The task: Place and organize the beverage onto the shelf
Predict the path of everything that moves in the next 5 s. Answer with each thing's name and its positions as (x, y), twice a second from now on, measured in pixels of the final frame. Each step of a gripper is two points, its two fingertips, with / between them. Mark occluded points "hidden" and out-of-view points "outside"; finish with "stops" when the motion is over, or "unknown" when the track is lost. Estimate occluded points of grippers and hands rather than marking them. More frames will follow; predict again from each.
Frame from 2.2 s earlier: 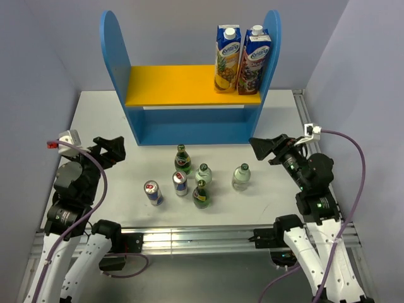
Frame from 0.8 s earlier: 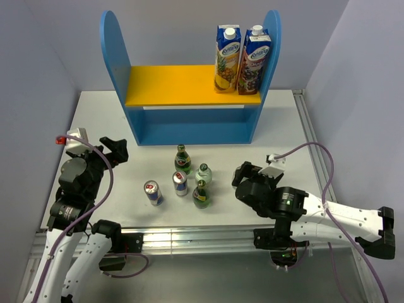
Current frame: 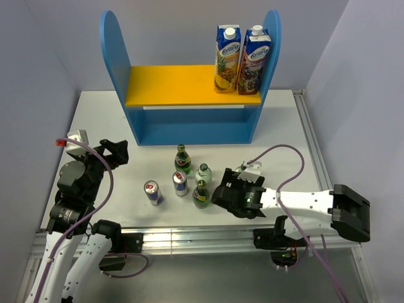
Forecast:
clear glass bottle: (241, 178) (241, 178) (242, 177) hidden hidden hidden hidden hidden (232, 114) stops
pineapple juice carton: (227, 59) (227, 59) (227, 59) (227, 59) (227, 59) (227, 59) (228, 58) (228, 55) (229, 52) stops
grape juice carton: (254, 61) (254, 61) (254, 61) (254, 61) (254, 61) (254, 60) (254, 59) (254, 55) (254, 51) stops
robot's right gripper: (227, 177)/(249, 182) (230, 178)/(251, 185) (235, 170)/(250, 177) (229, 166)/(244, 172) (225, 142)/(240, 148) (228, 128)/(242, 133) (227, 129)/(242, 134) (225, 124)/(239, 130) (225, 122)/(242, 128) (228, 123)/(241, 128) (229, 119)/(242, 124)

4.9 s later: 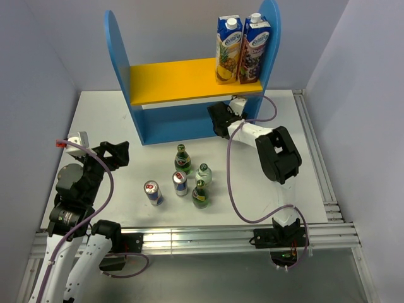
robot's left gripper: (106, 145)/(127, 142) (106, 145)/(127, 142) (106, 145)/(127, 141) (106, 145)/(127, 141) (105, 145)/(126, 141) (111, 144)/(131, 141) (146, 158)/(168, 155) (148, 187)/(171, 182) (147, 184)/(170, 178) (141, 196)/(163, 190) (141, 206)/(164, 203)
robot's right gripper: (228, 119)/(241, 125) (227, 115)/(240, 120) (224, 111)/(241, 118) (222, 117)/(241, 122) (218, 119)/(238, 122) (217, 127)/(239, 131) (220, 155)/(243, 158) (226, 171)/(247, 173) (228, 175)/(250, 176) (227, 178)/(249, 179) (226, 180)/(247, 181)

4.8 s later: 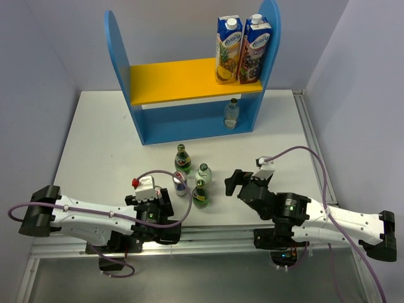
robot's left gripper: (143, 205)/(165, 200) (148, 205)/(171, 202) (151, 198)/(172, 192) (153, 190)/(170, 185) (155, 188)/(167, 185) (162, 170)/(176, 166) (132, 99)/(147, 94) (138, 80)/(152, 78) (137, 76)/(151, 74) (137, 75)/(151, 72) (132, 72)/(156, 67)

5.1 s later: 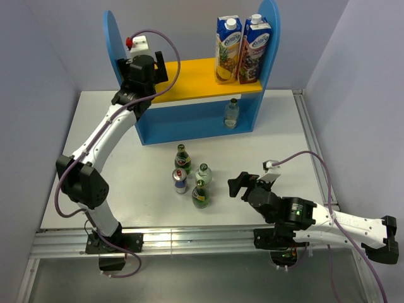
blue and silver Red Bull can: (180, 181) (180, 181) (180, 181) (180, 181) (180, 180) (180, 178) (174, 168) (169, 163) (167, 130) (169, 78) hidden
robot's left gripper: (133, 73)/(157, 68) (108, 75)/(136, 69) (135, 128)/(158, 129) (156, 163)/(177, 164) (162, 178)/(182, 180) (170, 180)/(187, 181) (169, 168)/(181, 168) (164, 165)/(177, 166) (159, 136)/(173, 136) (162, 84)/(177, 84) (166, 78)/(180, 77)

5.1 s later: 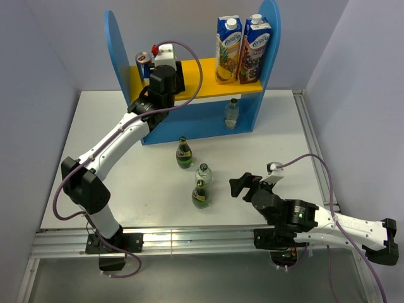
robot's left gripper: (164, 76)/(178, 75) (157, 74)/(171, 72) (155, 80)/(173, 78) (150, 91)/(168, 88) (158, 149)/(178, 149) (170, 164)/(191, 166) (175, 152)/(193, 153) (175, 149)/(190, 149) (160, 143)/(175, 142) (154, 129)/(169, 127) (152, 128)/(166, 125)

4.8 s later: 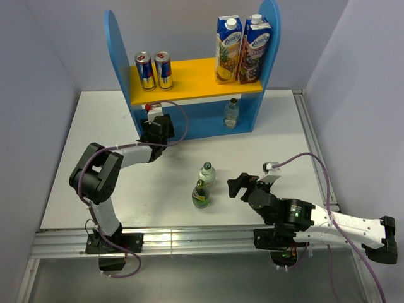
green glass bottle: (200, 196) (200, 196) (200, 196) (200, 196) (200, 196) (200, 196) (201, 196) (209, 197) (219, 195) stops
robot's left gripper: (152, 129)/(166, 126) (151, 126)/(165, 122) (149, 124)/(168, 118) (150, 126)/(169, 121) (148, 131)/(168, 127) (152, 136)/(173, 132) (159, 159)/(181, 157) (178, 191)/(201, 196) (191, 195)/(213, 201) (203, 200)/(225, 207) (210, 192)/(231, 198)

